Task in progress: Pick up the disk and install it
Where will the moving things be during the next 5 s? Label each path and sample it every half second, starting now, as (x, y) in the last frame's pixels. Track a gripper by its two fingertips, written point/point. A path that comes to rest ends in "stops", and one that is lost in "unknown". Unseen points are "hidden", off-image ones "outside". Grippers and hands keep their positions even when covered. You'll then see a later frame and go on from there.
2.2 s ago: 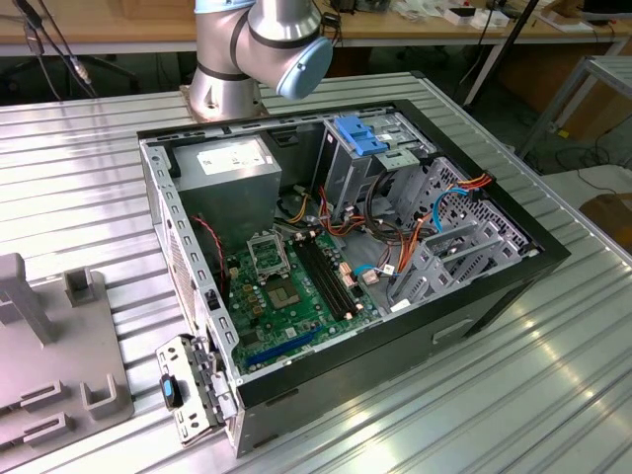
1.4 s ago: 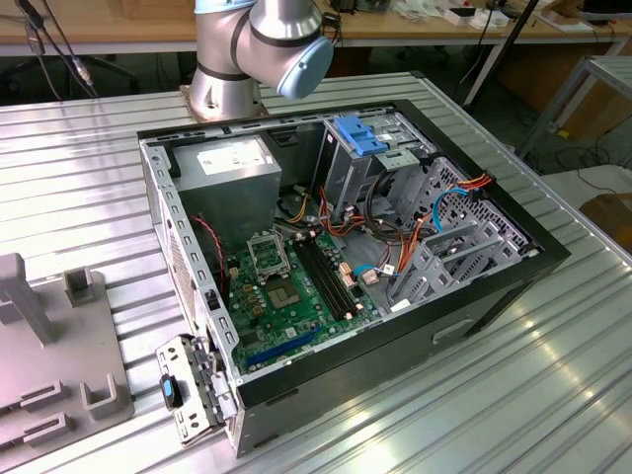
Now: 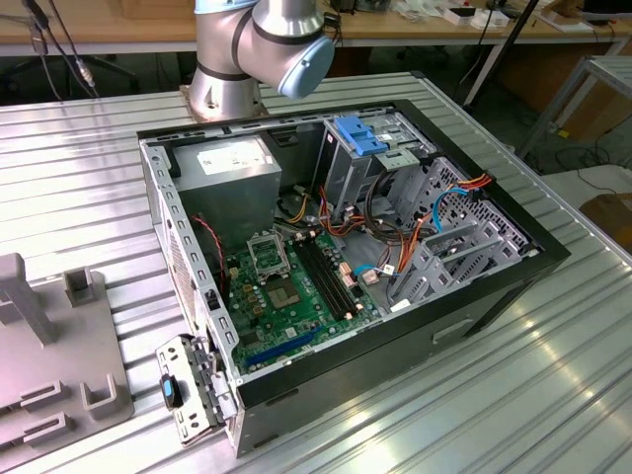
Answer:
hard disk in blue caddy: hidden hidden hidden hidden (1, 81) (3, 72) (6, 64) (8, 56) (12, 49) (23, 46) (35, 43)

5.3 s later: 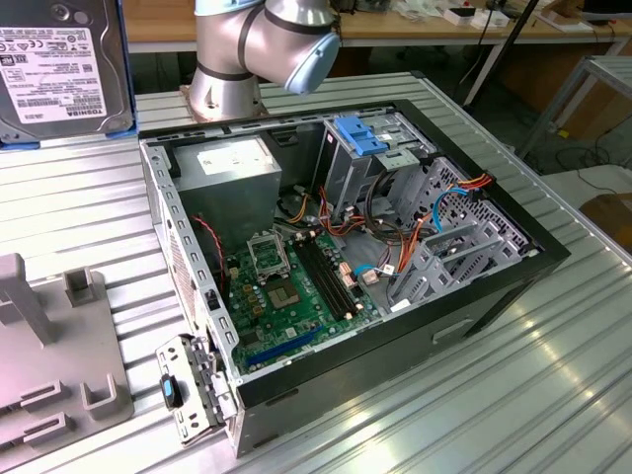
hard disk in blue caddy: (41, 41) (60, 40) (80, 39) (103, 39) (117, 38) (131, 37) (145, 37) (160, 36) (181, 36) (202, 35) (223, 35)

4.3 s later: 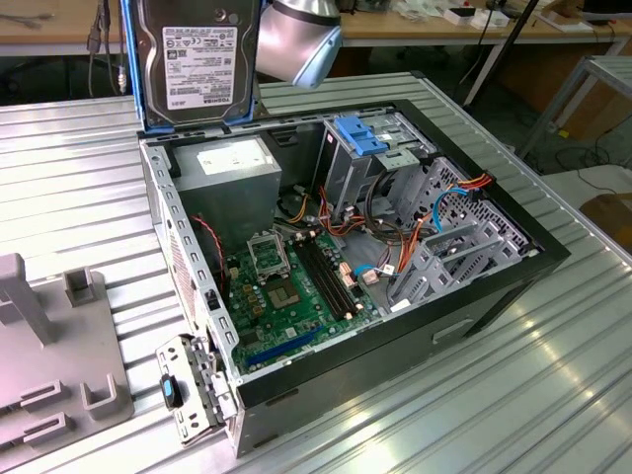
hard disk in blue caddy: (194, 36) (215, 35) (227, 35) (234, 36) (244, 42) (258, 46) (281, 47) (294, 56) (304, 66) (314, 77) (325, 88)
gripper: outside outside outside outside/(215, 0) outside/(224, 7) outside/(240, 13) outside/(268, 14) (263, 3)/(277, 17) (272, 10)/(287, 25) (280, 19)/(295, 34) (293, 33)/(310, 51)

